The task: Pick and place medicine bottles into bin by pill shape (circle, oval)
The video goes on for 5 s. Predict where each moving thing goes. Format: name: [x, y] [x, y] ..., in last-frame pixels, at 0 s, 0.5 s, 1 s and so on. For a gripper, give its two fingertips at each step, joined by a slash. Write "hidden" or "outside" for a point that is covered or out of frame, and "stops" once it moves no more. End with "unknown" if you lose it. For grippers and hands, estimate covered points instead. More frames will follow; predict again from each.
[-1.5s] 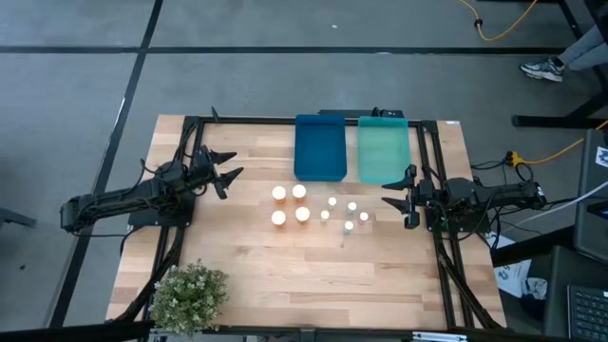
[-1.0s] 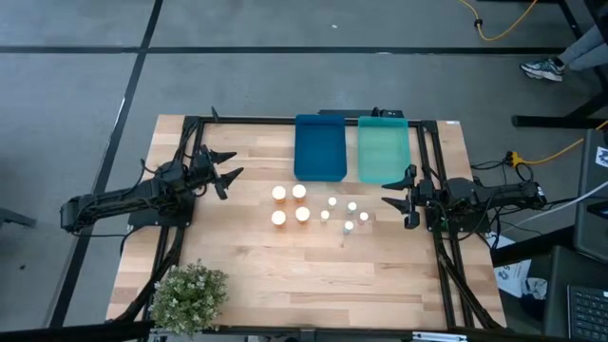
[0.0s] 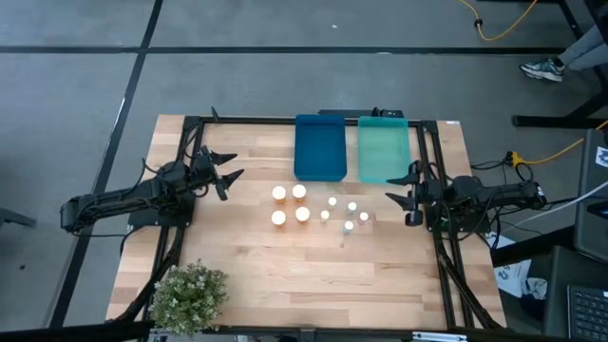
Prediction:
robot's left gripper: [238, 156]/[244, 170] [238, 157]/[244, 170] [238, 156]/[244, 171] [248, 151]/[252, 167] [264, 171]/[267, 188] [262, 188]/[263, 206] [262, 205]/[262, 222] stops
robot's right gripper: [386, 193]/[387, 181] [386, 188]/[388, 177] [388, 178]/[391, 167] [394, 166]/[399, 156] [379, 195]/[383, 185] [377, 200]/[381, 191] [376, 208]/[380, 198] [376, 212]/[380, 202] [378, 219]/[380, 209] [374, 225]/[375, 215] [364, 224]/[364, 214]

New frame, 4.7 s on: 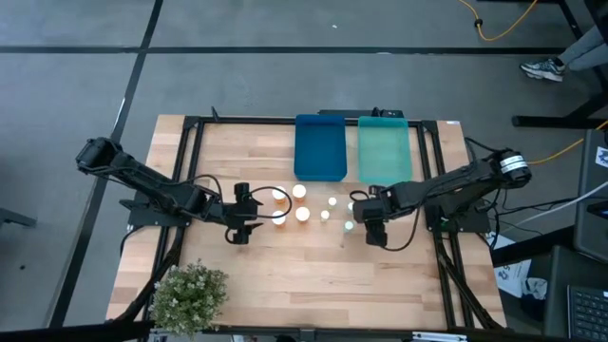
robot's right gripper: [367, 225]/[368, 215] [362, 224]/[363, 214] [361, 220]/[363, 210] [359, 221]/[361, 211] [359, 222]/[360, 212] [360, 220]/[361, 214] [377, 193]/[378, 187] [386, 137]/[390, 132] [377, 139]/[381, 134] [370, 137]/[376, 131] [374, 136]/[381, 128]

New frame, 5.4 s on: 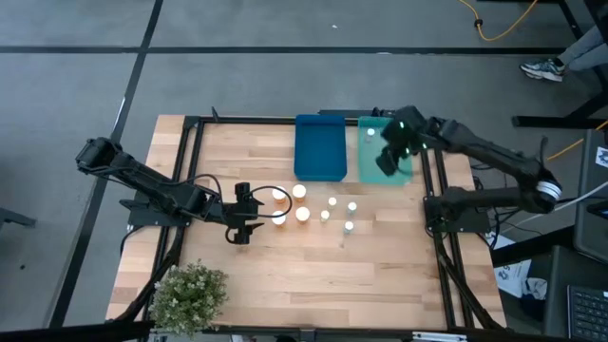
robot's right gripper: [377, 161]/[383, 152] [373, 210]/[375, 199] [365, 216]/[365, 204] stops

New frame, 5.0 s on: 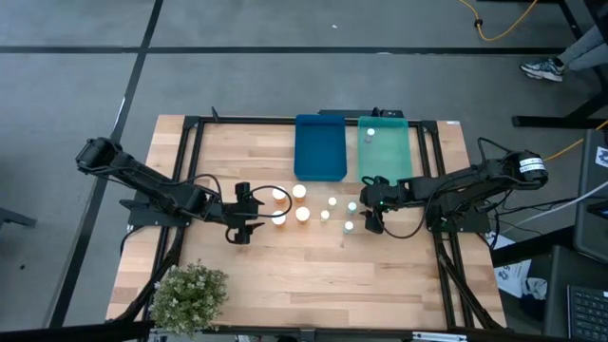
robot's left gripper: [264, 205]/[264, 222] [264, 205]/[264, 222] [264, 205]/[264, 222] [264, 205]/[264, 222] [264, 205]/[264, 222] [264, 205]/[264, 222] [264, 205]/[264, 222] [264, 205]/[264, 222] [265, 189]/[270, 206] stops
robot's right gripper: [361, 214]/[363, 202] [361, 214]/[363, 202] [360, 214]/[363, 203] [357, 212]/[359, 200] [350, 212]/[352, 200] [351, 209]/[351, 203] [348, 194]/[350, 188] [356, 167]/[360, 161] [372, 139]/[378, 134] [377, 139]/[382, 135] [378, 140]/[383, 137]

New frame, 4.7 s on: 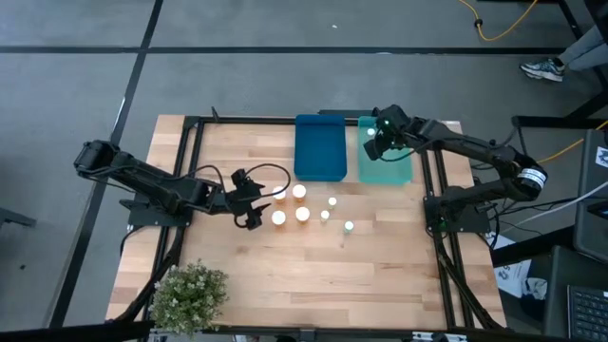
robot's right gripper: [378, 141]/[383, 138] [378, 140]/[383, 137] [378, 142]/[383, 139] [375, 143]/[380, 140] [382, 134]/[388, 132] [381, 131]/[387, 130] [381, 132]/[388, 129] [382, 132]/[390, 129] [384, 128]/[393, 124] [364, 148]/[368, 142] [375, 190]/[380, 182]

